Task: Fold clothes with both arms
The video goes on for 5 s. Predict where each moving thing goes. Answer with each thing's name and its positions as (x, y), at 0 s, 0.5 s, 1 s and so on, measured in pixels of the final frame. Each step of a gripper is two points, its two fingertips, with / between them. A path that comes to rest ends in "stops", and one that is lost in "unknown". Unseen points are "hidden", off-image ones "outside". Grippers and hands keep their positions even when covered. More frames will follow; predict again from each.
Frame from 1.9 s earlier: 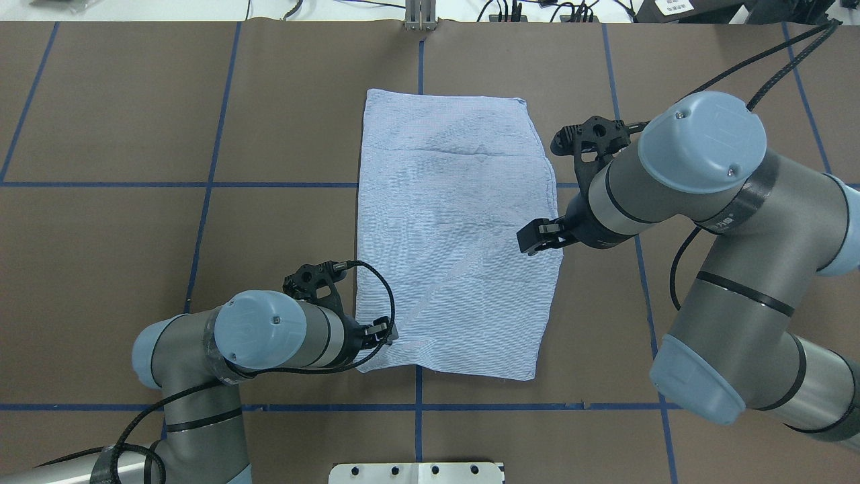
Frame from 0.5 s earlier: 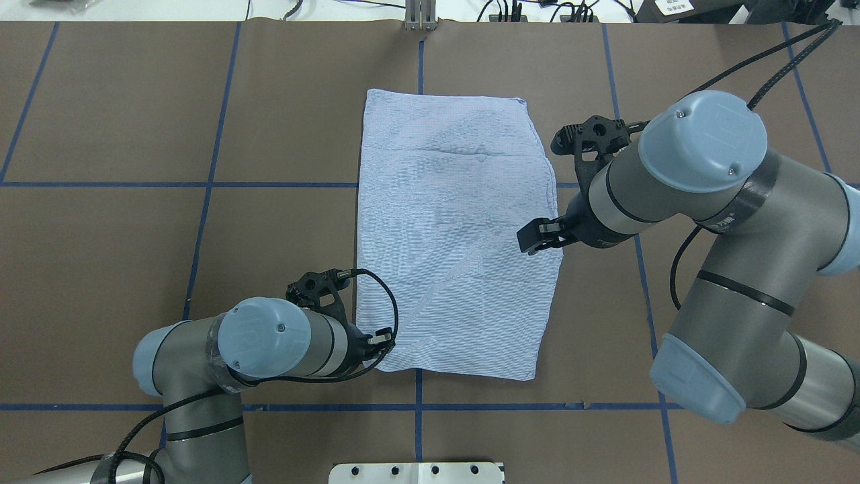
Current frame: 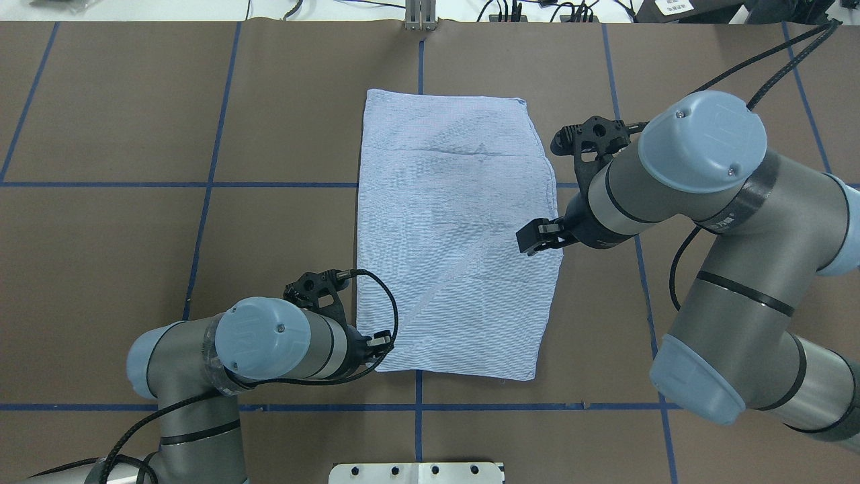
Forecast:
robot's right gripper: (530, 250)/(587, 241) (513, 264)/(571, 262) (489, 295)/(545, 306) (501, 329)/(554, 347) (496, 349)/(546, 369) (498, 361)/(547, 381) (492, 361)/(541, 381) stops

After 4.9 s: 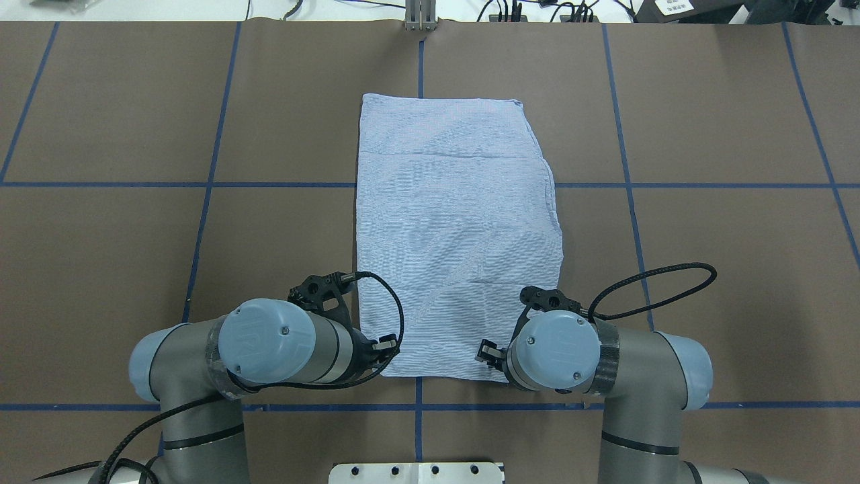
light blue striped shirt: (456, 239) (456, 239) (456, 240) (455, 240) (452, 247) (449, 278) (446, 302) (440, 311) (436, 317) (440, 297) (438, 294)
robot's left gripper: (377, 361)/(378, 360) (377, 360)/(378, 360) (376, 360)/(377, 360) (377, 359)/(379, 359) (376, 360)/(377, 360) (362, 377)/(363, 376) (337, 439)/(339, 438) (331, 461)/(332, 461) (330, 388)/(331, 388) (336, 307)/(338, 307) (348, 251)/(349, 250)
robot's right gripper: (494, 362)/(540, 379) (501, 364)/(528, 374) (506, 362)/(516, 366) (498, 357)/(501, 359) (495, 359)/(498, 360) (494, 389)/(498, 390) (496, 436)/(500, 437) (500, 427)/(504, 429) (504, 336)/(508, 338) (495, 284)/(498, 286) (482, 248)/(485, 250)

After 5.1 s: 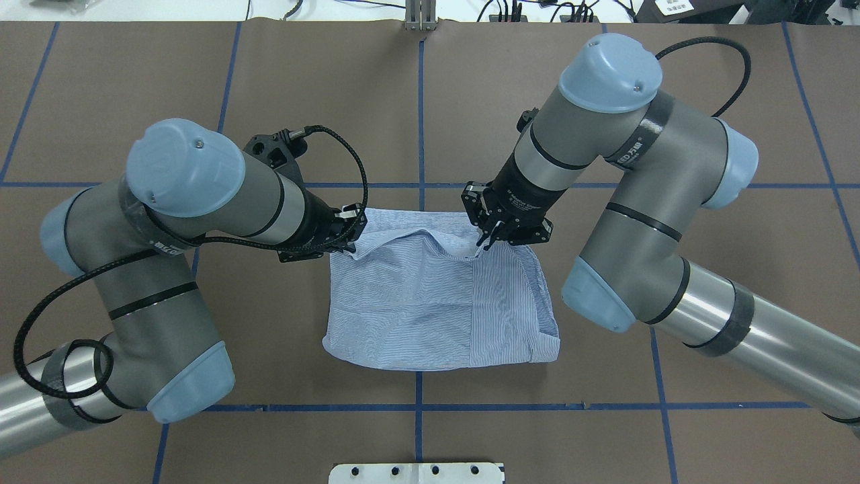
robot's left gripper: (349, 247)/(350, 247) (346, 230)/(347, 230) (347, 228)/(348, 228) (343, 228)/(363, 219) (303, 212)/(350, 190) (276, 209)/(328, 190) (268, 212)/(320, 193) (267, 211)/(319, 192) (264, 206)/(316, 187) (228, 180)/(282, 167) (104, 124)/(161, 130)
robot's right gripper: (482, 245)/(485, 247) (475, 227)/(478, 228) (471, 223)/(474, 224) (465, 220)/(476, 225) (449, 200)/(491, 217) (427, 227)/(477, 241) (418, 235)/(467, 238) (408, 208)/(455, 209) (424, 164)/(470, 164) (514, 120)/(563, 116) (655, 105)/(707, 90)

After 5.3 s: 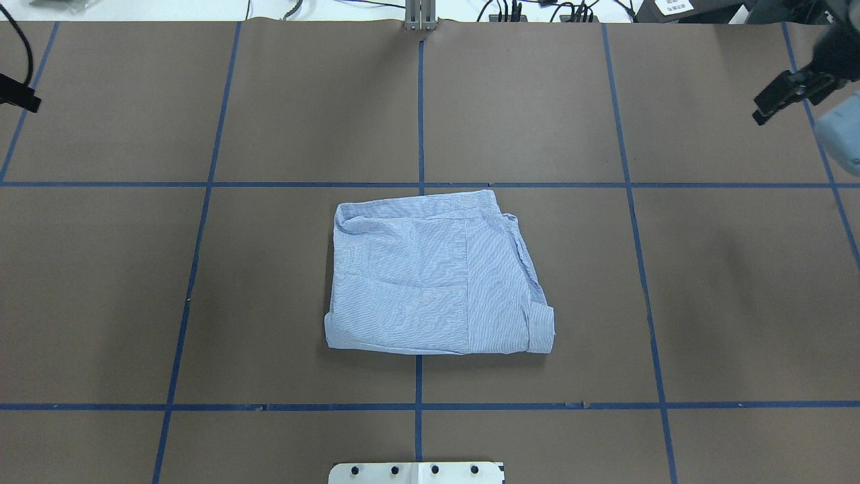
robot's left gripper: outside/(36, 107) outside outside outside outside outside stops
robot's right gripper: (757, 120)/(807, 101) outside outside outside outside outside outside outside outside stops

